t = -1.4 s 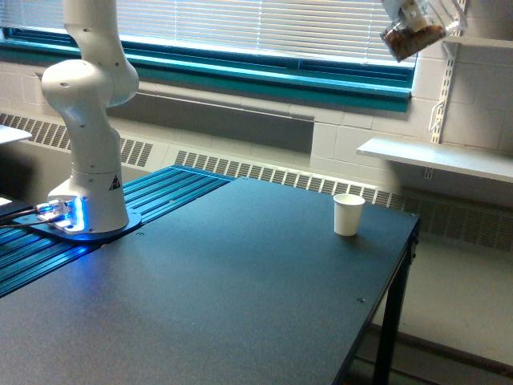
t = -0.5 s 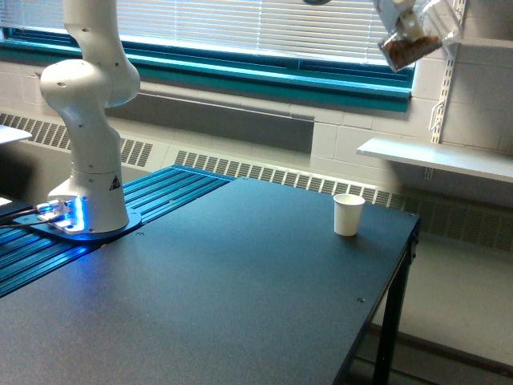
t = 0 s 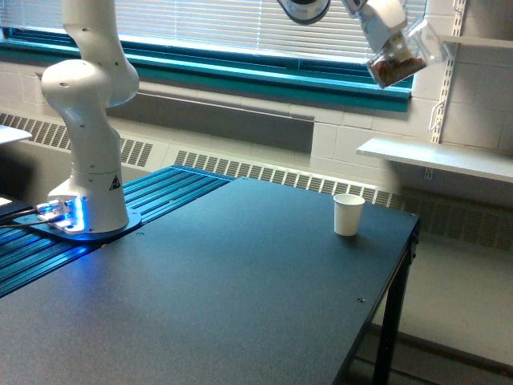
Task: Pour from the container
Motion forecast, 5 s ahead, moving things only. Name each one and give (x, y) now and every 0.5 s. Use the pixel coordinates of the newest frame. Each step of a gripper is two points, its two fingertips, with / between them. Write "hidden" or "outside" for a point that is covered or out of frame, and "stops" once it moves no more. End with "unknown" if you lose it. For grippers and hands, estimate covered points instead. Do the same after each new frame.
clear plastic cup: (407, 55) (384, 77) (361, 99) (340, 120) (329, 136) (319, 152) (314, 162) (316, 169) (317, 174) (319, 176) (320, 179)
gripper: (404, 64)/(403, 65) (383, 80)/(382, 80) (356, 107)/(355, 107) (337, 127)/(336, 127) (326, 144)/(325, 143) (315, 158)/(315, 158) (309, 169)/(308, 168) (310, 176)/(309, 175) (313, 179)/(312, 178) (313, 182)/(312, 181) (317, 183)/(316, 182)

